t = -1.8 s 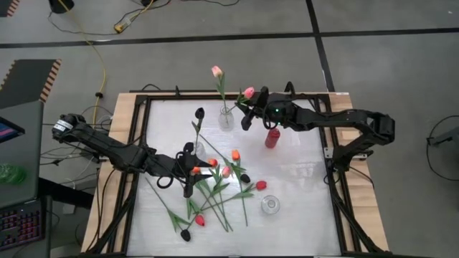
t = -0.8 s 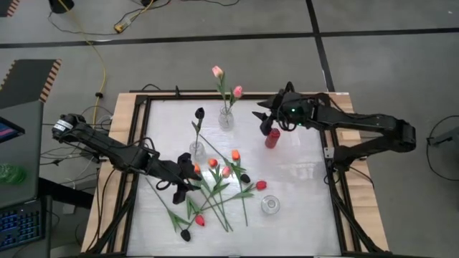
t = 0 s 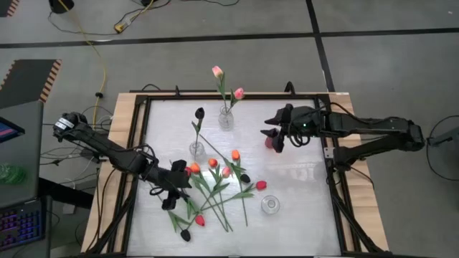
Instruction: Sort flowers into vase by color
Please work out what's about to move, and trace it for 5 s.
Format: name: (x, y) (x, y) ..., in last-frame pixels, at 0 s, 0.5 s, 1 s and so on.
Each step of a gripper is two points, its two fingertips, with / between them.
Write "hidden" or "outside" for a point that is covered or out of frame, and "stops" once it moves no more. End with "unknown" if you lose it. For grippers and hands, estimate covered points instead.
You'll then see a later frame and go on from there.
red tulip: (191, 205) (191, 205) (191, 204) (197, 193) (204, 179) (210, 165) (222, 156) (222, 156) (222, 156) (223, 157) (238, 143)
robot's left gripper: (191, 188)/(189, 196) (192, 196)/(189, 203) (192, 198)/(190, 205) (191, 201)/(191, 203) (193, 202)/(193, 202) (209, 172)/(209, 172) (223, 154)/(223, 154) (224, 155)/(224, 155) (224, 155)/(224, 156) (224, 156)/(224, 158) (222, 158)/(223, 165)
robot's right gripper: (261, 131)/(265, 123) (260, 141)/(263, 132) (260, 143)/(263, 134) (260, 143)/(263, 134) (260, 143)/(263, 134) (260, 144)/(262, 134) (240, 155)/(242, 144) (226, 157)/(227, 146) (223, 156)/(224, 146) (223, 152)/(223, 150) (235, 145)/(235, 144)

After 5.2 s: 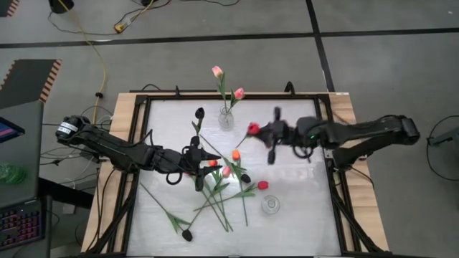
red tulip: (248, 134) (279, 110) (288, 107) (295, 107) (295, 109) (292, 112) (286, 114) (286, 116) (287, 120) stops
robot's left gripper: (221, 159)/(222, 166) (221, 159)/(222, 166) (221, 159)/(222, 166) (221, 159)/(222, 166) (221, 159)/(222, 166) (221, 159)/(222, 166) (221, 159)/(222, 166) (221, 159)/(222, 166) (221, 163)/(221, 171) (218, 166)/(219, 173) (211, 173)/(212, 180)
robot's right gripper: (249, 132)/(249, 131) (278, 109)/(279, 108) (288, 106)/(288, 105) (293, 106)/(294, 106) (295, 107)/(295, 106) (294, 110)/(294, 109) (285, 112)/(286, 111) (284, 113)/(286, 111) (285, 121)/(289, 112) (288, 126)/(293, 118) (293, 131)/(297, 122)

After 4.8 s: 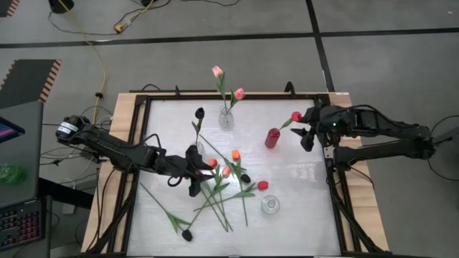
pink tulip: (214, 190) (214, 190) (214, 190) (214, 190) (215, 190) (215, 189) (216, 188) (215, 186) (215, 185) (220, 177) (227, 168)
black tulip: (173, 218) (173, 218) (173, 218) (173, 218) (173, 218) (173, 217) (173, 216) (172, 211) (170, 207) stops
robot's left gripper: (213, 170)/(214, 176) (214, 180)/(215, 186) (223, 178)/(225, 184) (222, 175)/(224, 180) (220, 173)/(222, 179) (221, 172)/(224, 178) (222, 173)/(225, 178) (223, 175)/(223, 177) (225, 176)/(225, 176) (239, 175)/(239, 175) (250, 166)/(250, 166)
robot's right gripper: (291, 130)/(295, 121) (293, 132)/(298, 123) (293, 132)/(297, 124) (290, 134)/(294, 126) (287, 136)/(292, 127) (287, 136)/(292, 127) (288, 138)/(292, 129) (287, 142)/(291, 133) (287, 145)/(290, 136) (286, 150)/(289, 140) (286, 152)/(289, 142)

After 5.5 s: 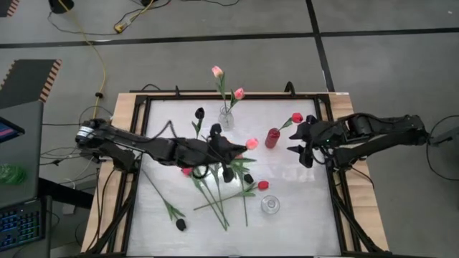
pink tulip: (235, 158) (222, 111) (218, 74) (227, 70) (231, 75) (231, 78) (231, 81) (232, 83) (232, 85) (230, 87) (227, 89)
robot's left gripper: (247, 148)/(247, 148) (226, 97)/(226, 97) (214, 55)/(214, 55) (230, 54)/(230, 54) (236, 61)/(236, 61) (236, 65)/(236, 65) (234, 63)/(234, 63) (238, 71)/(238, 71) (238, 74)/(238, 74) (235, 75)/(235, 75) (230, 78)/(230, 78)

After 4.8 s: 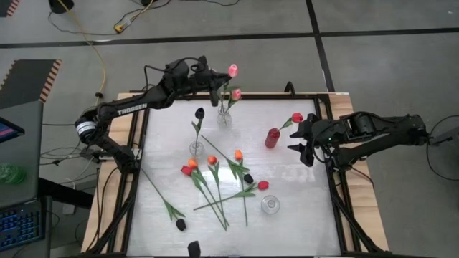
pink tulip: (227, 89) (226, 89) (222, 89) (218, 90) stops
robot's left gripper: (231, 77)/(231, 77) (229, 77)/(229, 79) (222, 78)/(224, 84) (212, 84)/(214, 91) (211, 82)/(214, 88) (188, 75)/(192, 82) (182, 126)/(183, 132) (195, 153)/(195, 160) (190, 187)/(189, 194) (177, 198)/(175, 205) (172, 202)/(169, 209)

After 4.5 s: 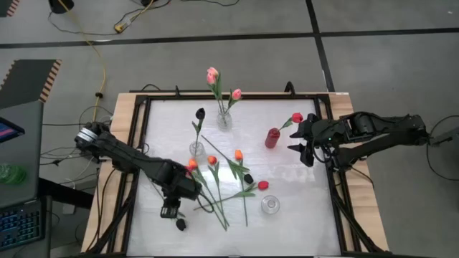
black tulip: (169, 207) hidden hidden (173, 204) (173, 204) hidden (190, 187) (198, 162) (197, 142) (196, 133) (194, 130)
robot's left gripper: (177, 198)/(175, 205) (172, 202)/(169, 209) (171, 205)/(168, 211) (178, 205)/(175, 212) (180, 207)/(178, 212) (182, 206)/(182, 206) (197, 185)/(197, 185) (208, 158)/(208, 158) (204, 136)/(204, 136) (196, 123)/(196, 123) (194, 125)/(194, 125)

